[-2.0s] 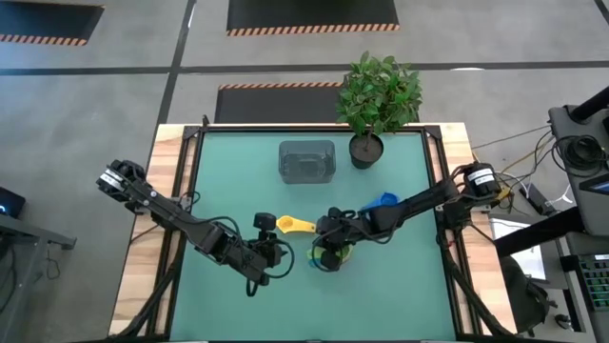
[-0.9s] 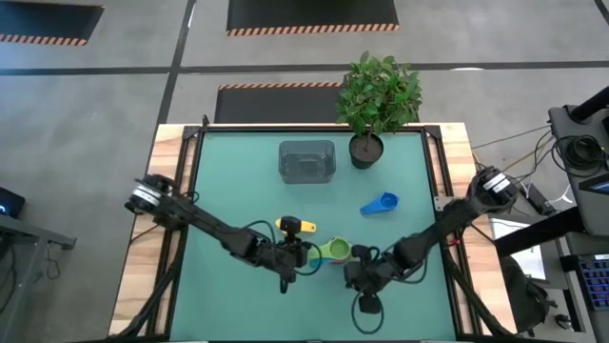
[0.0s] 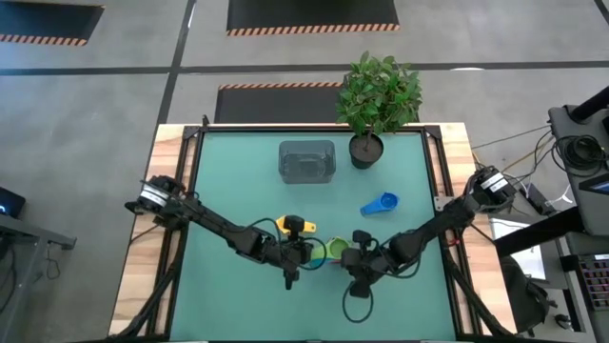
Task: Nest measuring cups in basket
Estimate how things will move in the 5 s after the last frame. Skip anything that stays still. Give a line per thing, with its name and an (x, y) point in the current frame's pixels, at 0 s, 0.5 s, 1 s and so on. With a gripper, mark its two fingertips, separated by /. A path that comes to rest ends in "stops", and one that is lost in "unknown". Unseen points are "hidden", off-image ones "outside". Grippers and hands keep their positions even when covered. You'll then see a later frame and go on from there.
robot's left gripper: (313, 245)/(313, 245) (314, 250)/(314, 250) (313, 252)/(313, 252) (313, 254)/(313, 254) (307, 251)/(307, 251) (294, 242)/(294, 242) (282, 234)/(282, 234) (281, 227)/(281, 227) stops
robot's right gripper: (342, 266)/(342, 266) (341, 265)/(341, 265) (341, 264)/(341, 264) (341, 264)/(341, 264) (343, 272)/(343, 272) (348, 267)/(348, 267) (370, 221)/(370, 221) (380, 203)/(380, 203) (383, 207)/(387, 201) (383, 209)/(387, 201) (386, 204)/(386, 203)

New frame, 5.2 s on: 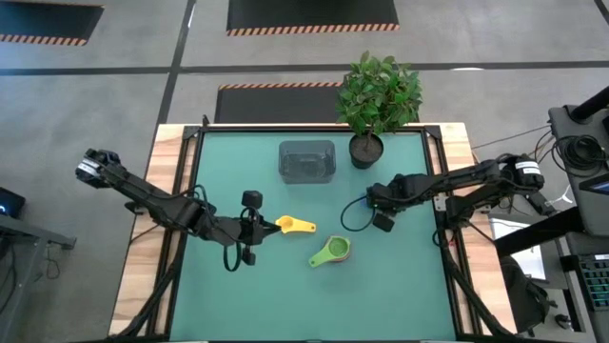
blue measuring cup: (382, 195) (353, 216) (332, 239) (330, 250) stops
robot's left gripper: (281, 227)/(281, 227) (281, 227)/(281, 227) (281, 227)/(281, 227) (281, 227)/(281, 227) (281, 227)/(281, 227) (281, 227)/(281, 227) (281, 227)/(281, 227) (281, 227)/(281, 227) (285, 233)/(285, 233) (311, 241)/(311, 241) (314, 239)/(314, 239)
robot's right gripper: (384, 205)/(384, 205) (361, 219)/(361, 218) (336, 248)/(337, 248) (340, 256)/(340, 256) (340, 256)/(340, 256) (338, 254)/(338, 254) (338, 256)/(338, 255) (339, 257)/(338, 250) (334, 246)/(334, 246) (343, 245)/(343, 245) (348, 243)/(348, 243)

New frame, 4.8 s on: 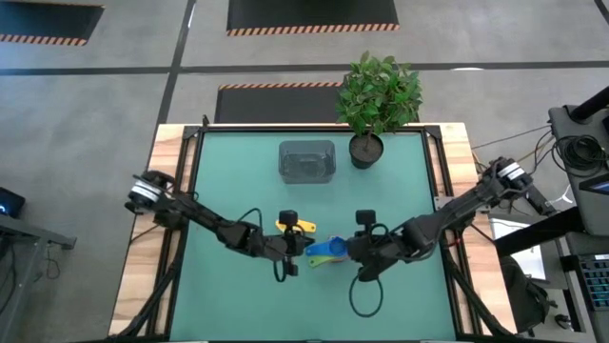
robot's left gripper: (314, 240)/(314, 240) (314, 240)/(314, 240) (314, 249)/(314, 249) (313, 252)/(313, 252) (313, 253)/(313, 253) (308, 250)/(308, 250) (295, 235)/(295, 236) (290, 223)/(290, 232) (289, 224)/(288, 233) (286, 226)/(286, 231) (285, 228)/(285, 229)

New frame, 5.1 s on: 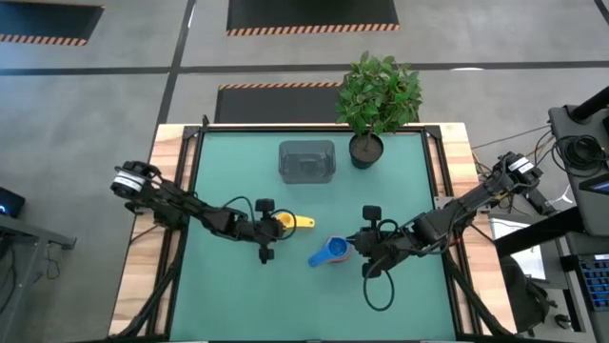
yellow measuring cup: (292, 221) (301, 228) (319, 240) (337, 252) (341, 252) (342, 251) (342, 252) stops
robot's left gripper: (285, 228)/(285, 229) (287, 224)/(287, 224) (310, 243)/(310, 243) (326, 251)/(326, 251) (329, 252)/(329, 253) (331, 250)/(331, 251) (333, 248)/(331, 252) (323, 249)/(321, 255) (305, 247)/(303, 253) (300, 245)/(298, 250) (298, 244)/(297, 248)
robot's right gripper: (347, 240)/(347, 240) (347, 240)/(347, 240) (351, 246)/(351, 246) (354, 253)/(354, 253) (354, 252)/(354, 252) (354, 252)/(354, 252) (354, 252)/(354, 252) (358, 252)/(358, 252) (364, 257)/(364, 257) (360, 261)/(360, 261) (344, 272)/(344, 272)

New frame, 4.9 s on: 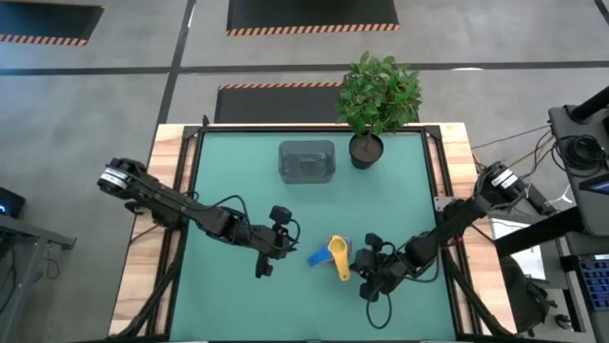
robot's left gripper: (298, 244)/(297, 248) (299, 244)/(297, 248) (298, 244)/(297, 248) (298, 244)/(297, 248) (298, 244)/(297, 248) (298, 244)/(297, 248) (306, 245)/(305, 249) (313, 241)/(312, 255) (327, 246)/(324, 265) (342, 256)/(339, 273) (343, 250)/(341, 266)
robot's right gripper: (349, 269)/(349, 269) (334, 271)/(334, 271) (332, 276)/(332, 276) (324, 276)/(324, 276) (319, 266)/(319, 266) (330, 266)/(330, 266) (337, 252)/(337, 252) (347, 244)/(347, 244) (355, 246)/(355, 246) (364, 245)/(364, 245) (368, 242)/(368, 242)

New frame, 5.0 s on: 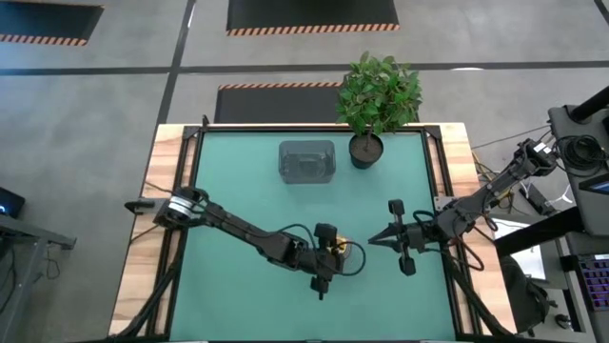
purple measuring cup: (334, 254) (334, 254) (334, 254) (334, 254) (334, 254) (336, 253) (341, 253) (342, 253) (343, 253) stops

